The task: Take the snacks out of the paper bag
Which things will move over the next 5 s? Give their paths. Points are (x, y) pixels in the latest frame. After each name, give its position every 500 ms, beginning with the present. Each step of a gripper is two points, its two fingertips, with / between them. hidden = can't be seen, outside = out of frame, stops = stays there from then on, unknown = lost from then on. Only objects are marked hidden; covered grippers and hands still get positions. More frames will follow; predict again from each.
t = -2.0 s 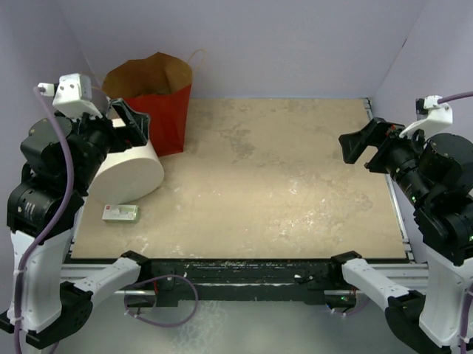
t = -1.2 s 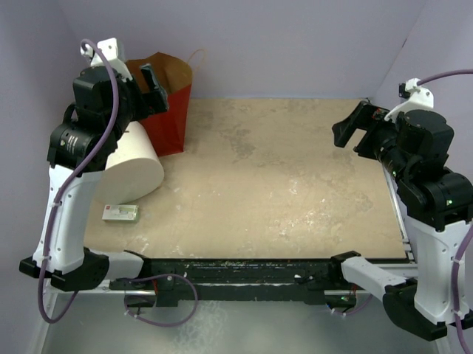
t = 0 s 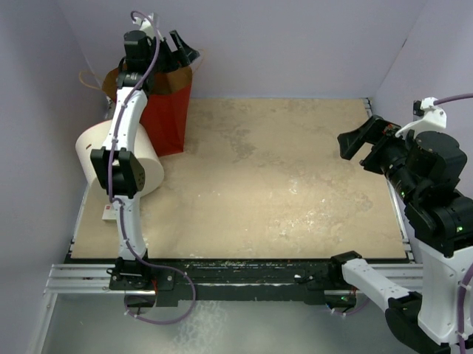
red paper bag: (150, 103) (150, 103) (150, 103) (167, 108) (190, 114) (236, 151) (250, 187) (252, 193) (252, 193) (252, 193) (248, 188)
robot's left gripper: (181, 60)/(198, 54) (200, 57)/(217, 57) (212, 60)/(213, 60) (218, 66)/(218, 66) (247, 95)/(247, 95) (249, 138)/(249, 138) (292, 183)/(297, 186) (241, 143)/(268, 152) (201, 129)/(224, 125) (220, 132)/(228, 130) (215, 123)/(215, 123)
robot's right gripper: (341, 133)/(372, 144) (340, 134)/(367, 148) (340, 138)/(367, 154) (337, 139)/(363, 153) (334, 147)/(361, 159) (327, 160)/(354, 167) (325, 169)/(350, 174) (319, 181)/(342, 187) (296, 208)/(315, 215) (289, 214)/(297, 221) (290, 205)/(290, 205)

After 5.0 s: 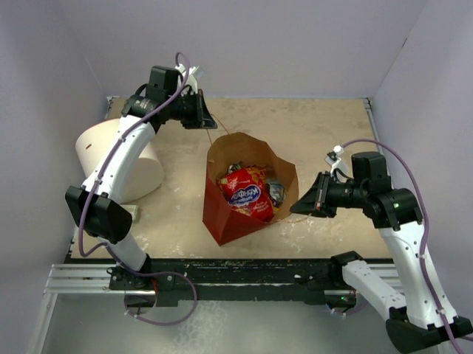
red paper bag: (248, 188) (221, 162) (210, 168) (216, 178) (221, 179) (222, 179) (222, 179) (219, 178) (220, 181) (221, 185) (219, 178)
red snack bag: (247, 195) (221, 169) (209, 171) (213, 174) (215, 175) (215, 176) (215, 175) (214, 175) (215, 176) (220, 176) (228, 163)
purple and brown candy packet: (235, 170) (205, 147) (193, 149) (200, 151) (198, 155) (197, 156) (196, 159) (194, 161) (194, 163) (197, 169) (200, 169)
robot's left gripper: (217, 125)/(217, 125) (188, 110)/(188, 110) (189, 104)/(189, 104) (202, 115)/(202, 115) (201, 122)/(201, 122) (201, 123)/(201, 123) (201, 125)/(201, 125) (199, 127)/(199, 127) (193, 133)/(193, 133) (190, 134)/(190, 134) (189, 138)/(189, 138)
robot's right gripper: (291, 207)/(291, 208) (264, 176)/(264, 176) (252, 179)/(252, 179) (266, 192)/(277, 194) (244, 162)/(257, 158) (213, 163)/(228, 161) (192, 171)/(210, 169) (202, 170)/(203, 170) (205, 171)/(205, 171) (218, 165)/(218, 165) (225, 138)/(225, 138)

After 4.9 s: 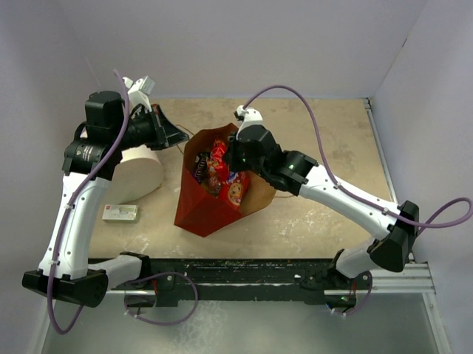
red paper bag: (222, 180) (214, 174) (214, 173) (214, 173) (213, 173) (212, 173) (206, 171) (205, 178) (217, 188) (219, 189) (223, 183)
red snack bag: (228, 172) (236, 141) (303, 134) (338, 169) (343, 185) stops
yellow candy packet: hidden (217, 188) (217, 187) (216, 186) (215, 185) (214, 185) (206, 181) (202, 183) (213, 190) (216, 191) (222, 186)
purple and brown candy packet: (201, 167) (197, 174) (198, 174) (198, 172) (198, 171) (197, 172) (191, 163) hidden (211, 171) (207, 176) (215, 170)
robot's left gripper: (189, 135)/(189, 135) (190, 137)/(190, 137) (191, 131)/(191, 131) (190, 127)/(190, 127) (193, 126)/(193, 126) (192, 128)/(192, 128) (182, 119)/(182, 119) (208, 139)/(208, 139) (221, 147)/(221, 147) (221, 153)/(221, 153) (222, 148)/(222, 148)
robot's right gripper: (224, 155)/(224, 155) (232, 103)/(232, 103) (292, 64)/(292, 64) (346, 145)/(346, 145) (354, 159)/(354, 159) (319, 133)/(337, 138) (290, 149)/(308, 150) (290, 154)/(307, 154) (280, 156)/(296, 151) (240, 200)/(250, 191) (224, 211)/(230, 205)

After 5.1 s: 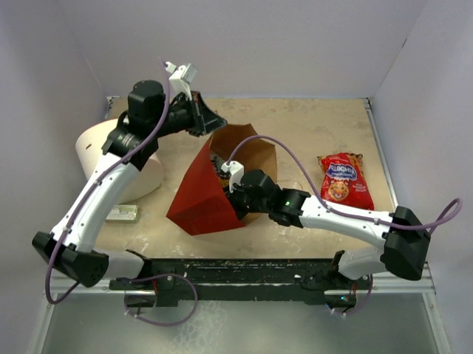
red paper bag: (224, 181) (234, 179) (228, 197) (228, 197) (226, 198) (224, 187) (229, 200) (228, 201) (226, 199) stops
yellow candy packet: (225, 184) hidden (231, 204) (232, 204) hidden hidden (236, 192) (236, 195) hidden (215, 184) (231, 193)
purple and brown candy packet: (218, 167) (234, 162) hidden (249, 179) (237, 179) (220, 167) hidden hidden hidden hidden (222, 185)
robot's left gripper: (227, 121)/(227, 121) (233, 132)/(233, 132) (223, 163)/(223, 163) (228, 156)/(228, 156) (228, 122)/(228, 122) (233, 145)/(233, 145) (238, 171)/(238, 171) (242, 167)/(242, 167) (239, 170)/(239, 170) (231, 169)/(231, 169) (229, 166)/(229, 166)
robot's right gripper: (214, 215)/(220, 210) (198, 211)/(206, 205) (221, 216)/(234, 205) (227, 220)/(239, 197) (216, 215)/(227, 195) (212, 212)/(224, 192) (232, 225)/(236, 205) (235, 218)/(233, 199) (221, 201)/(219, 189) (220, 194)/(220, 194) (233, 195)/(233, 195)

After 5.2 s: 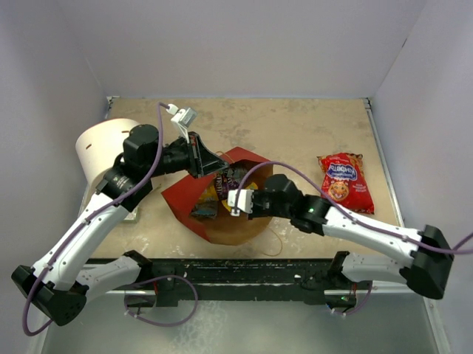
yellow candy packet: (239, 197) (267, 178) (290, 160) (300, 165) (301, 176) stops
robot's left gripper: (229, 163)/(229, 163) (224, 164)/(224, 164) (225, 162)/(225, 162) (229, 161)/(229, 161) (231, 162)/(231, 162) (228, 162)/(228, 162) (227, 160)/(227, 160) (226, 159)/(226, 159) (224, 151)/(224, 151) (225, 150)/(225, 150) (228, 153)/(228, 153)
robot's right gripper: (243, 200)/(243, 200) (275, 186)/(275, 186) (308, 148)/(308, 148) (299, 170)/(299, 170) (305, 173)/(305, 173) (296, 166)/(313, 171) (281, 157)/(298, 158) (271, 172)/(285, 168) (225, 211)/(236, 200) (215, 198)/(228, 190) (211, 186)/(225, 182)

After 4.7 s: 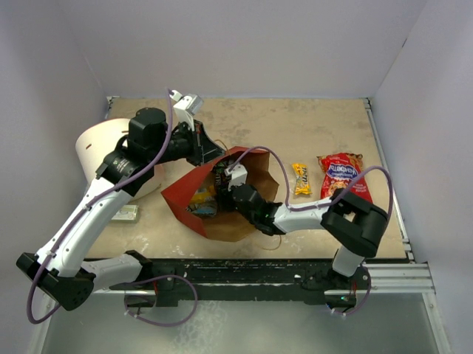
purple and brown candy packet: (221, 179) hidden hidden hidden hidden (259, 184) (304, 165) (298, 170) (287, 177) (285, 179) (285, 181)
robot's left gripper: (226, 151)/(226, 151) (228, 154)/(228, 154) (228, 155)/(228, 155) (226, 154)/(226, 154) (222, 153)/(222, 153) (220, 152)/(220, 152) (216, 156)/(216, 156) (217, 154)/(217, 154) (219, 157)/(219, 157) stops
robot's right gripper: (215, 196)/(227, 190) (210, 182)/(224, 179) (214, 180)/(222, 179) (218, 180)/(218, 180) (221, 188)/(221, 188) (236, 184)/(236, 184) (303, 160)/(303, 160) (305, 150)/(305, 150) (282, 173)/(282, 173) (286, 176)/(292, 177) (276, 168)/(291, 168)

